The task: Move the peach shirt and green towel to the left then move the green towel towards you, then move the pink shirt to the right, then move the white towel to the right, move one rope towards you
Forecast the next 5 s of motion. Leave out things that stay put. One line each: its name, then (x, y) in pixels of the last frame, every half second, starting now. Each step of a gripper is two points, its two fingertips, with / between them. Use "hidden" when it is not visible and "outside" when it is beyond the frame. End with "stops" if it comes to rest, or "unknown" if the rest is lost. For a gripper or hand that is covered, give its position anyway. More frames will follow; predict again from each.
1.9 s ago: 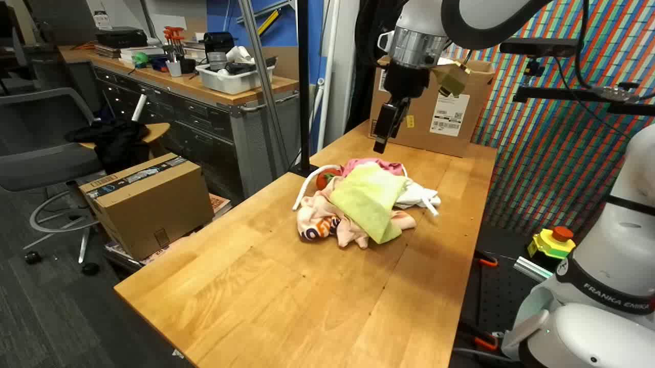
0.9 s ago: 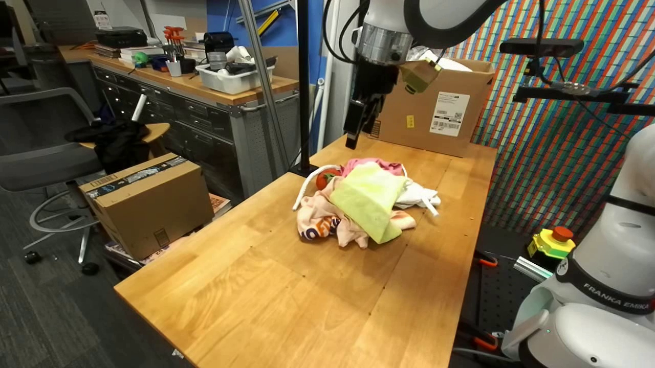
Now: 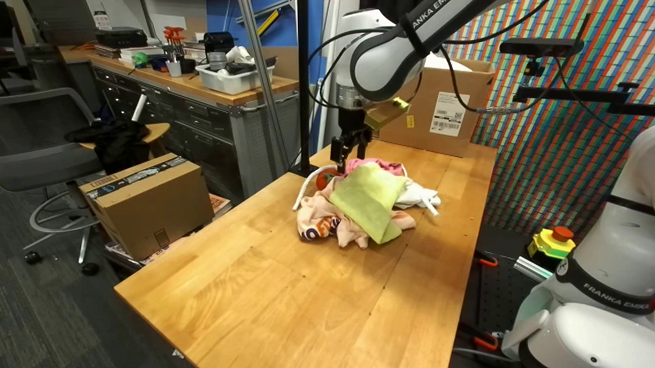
green towel: (369, 200) (369, 200) (370, 201) (371, 206) (372, 210) (370, 203) (351, 175) (319, 137) (289, 136) (258, 135) (236, 149)
peach shirt: (348, 215) (348, 215) (348, 215) (348, 215) (349, 217) (349, 215) (343, 206) (326, 192) (297, 196) (267, 200) (248, 214)
gripper: (361, 158)/(343, 171) (362, 171)/(344, 185) (365, 183)/(349, 196) (376, 204)/(367, 219) (378, 214)/(375, 221) (376, 206)/(375, 209) (359, 177)/(357, 179) (328, 132)/(326, 133) (300, 117)/(297, 119) (270, 128)/(268, 130) (234, 148)/(231, 151)

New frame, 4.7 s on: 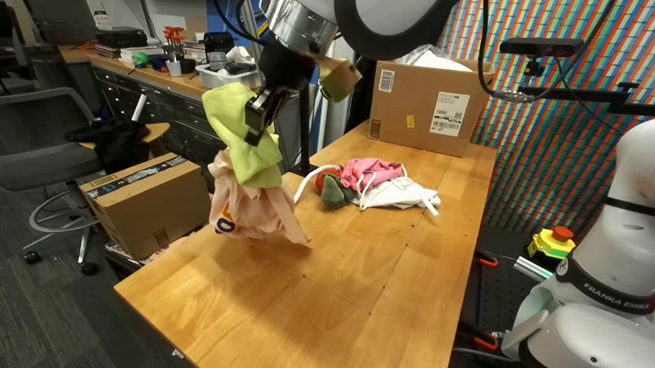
green towel: (244, 135) (230, 161) (216, 188) (204, 214) (224, 229) (244, 244) stops
peach shirt: (254, 201) (243, 225) (232, 248) (222, 270) stops
gripper: (254, 140)/(251, 143) (220, 157)/(216, 160) (224, 193)/(222, 197) (217, 210)/(216, 215) (202, 224)/(201, 229) (233, 199)/(230, 219) (244, 179)/(239, 218) (242, 195)/(228, 236) (228, 217)/(209, 263) (217, 212)/(197, 257) (205, 195)/(183, 239)

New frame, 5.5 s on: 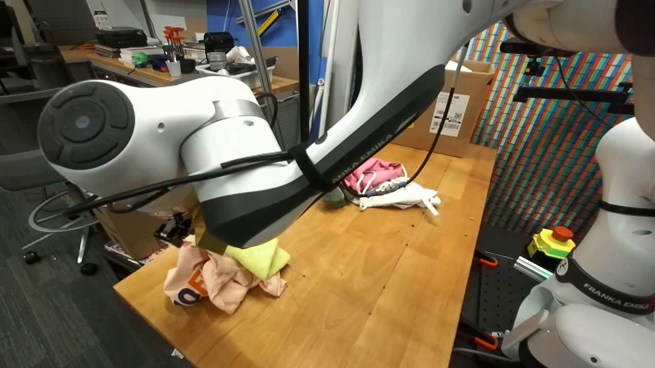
green towel: (247, 244) (247, 244) (247, 244) (250, 245) (250, 240) (245, 226) (225, 180) (225, 161) (249, 155) (283, 185) (330, 222)
gripper: (212, 189)/(190, 229) (220, 184)/(200, 221) (229, 182)/(209, 218) (238, 190)/(222, 220) (237, 206)/(232, 215) (232, 192)/(232, 194) (219, 141)/(218, 143) (226, 127)/(225, 128) (249, 114)/(248, 116) (274, 160)/(274, 161) (310, 201)/(310, 202)

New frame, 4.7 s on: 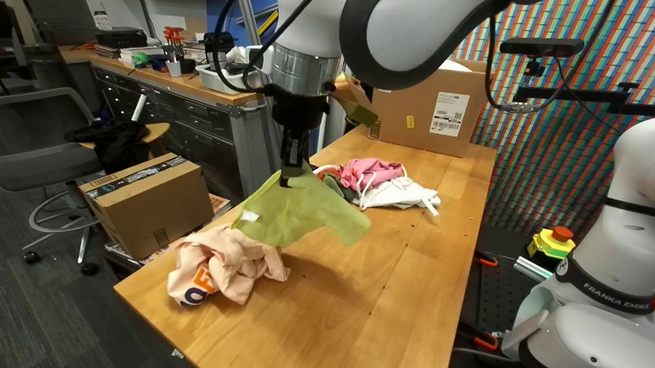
green towel: (299, 208) (356, 236) (397, 272) (398, 298) (380, 318) (363, 338) stops
gripper: (286, 182)/(286, 183) (335, 216)/(336, 217) (390, 253)/(392, 253) (384, 284)/(386, 285) (352, 306)/(353, 308) (341, 308)/(346, 323) (330, 272)/(337, 305) (321, 210)/(318, 236) (333, 172)/(323, 195) (356, 152)/(339, 169) (373, 150)/(351, 164)

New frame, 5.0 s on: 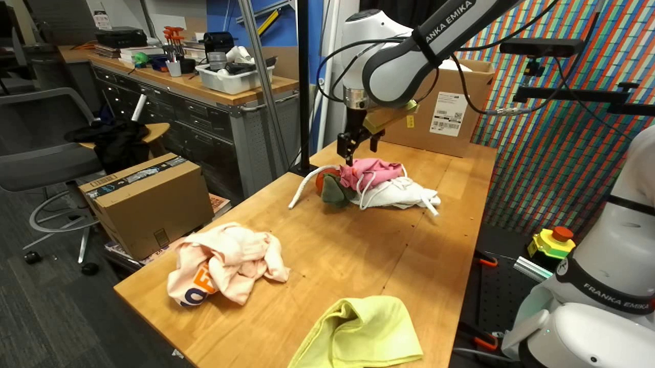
pink shirt: (370, 174) (370, 174) (370, 174) (370, 174) (370, 174) (370, 174) (370, 174) (370, 174) (371, 161) (371, 147) (372, 126)
gripper: (373, 150)/(351, 164) (381, 156)/(357, 168) (380, 158)/(356, 170) (385, 160)/(360, 170) (384, 160)/(358, 168) (384, 158)/(358, 163) (382, 161)/(358, 166) (375, 166)/(366, 168) (370, 164)/(367, 164) (373, 135)/(371, 135) (381, 96)/(378, 96)

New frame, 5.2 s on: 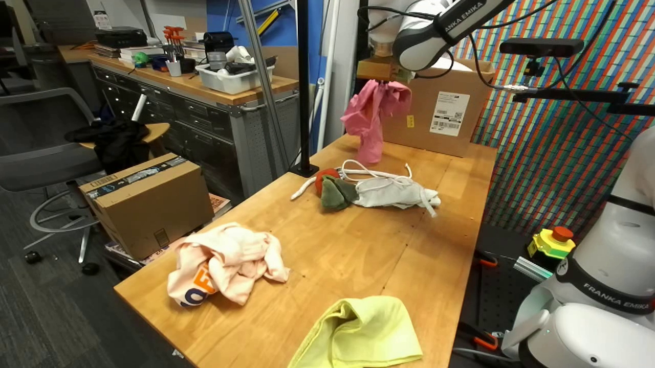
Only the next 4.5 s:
pink shirt: (372, 116) (377, 100) (378, 101) (378, 110) (378, 139) stops
gripper: (384, 85)/(381, 84) (389, 64)/(386, 64) (389, 65)/(386, 64) (391, 68)/(388, 67) (393, 72)/(376, 68) (372, 86)/(346, 83) (371, 100)/(342, 100) (377, 125)/(349, 127) (402, 149)/(382, 157) (427, 166)/(418, 181)

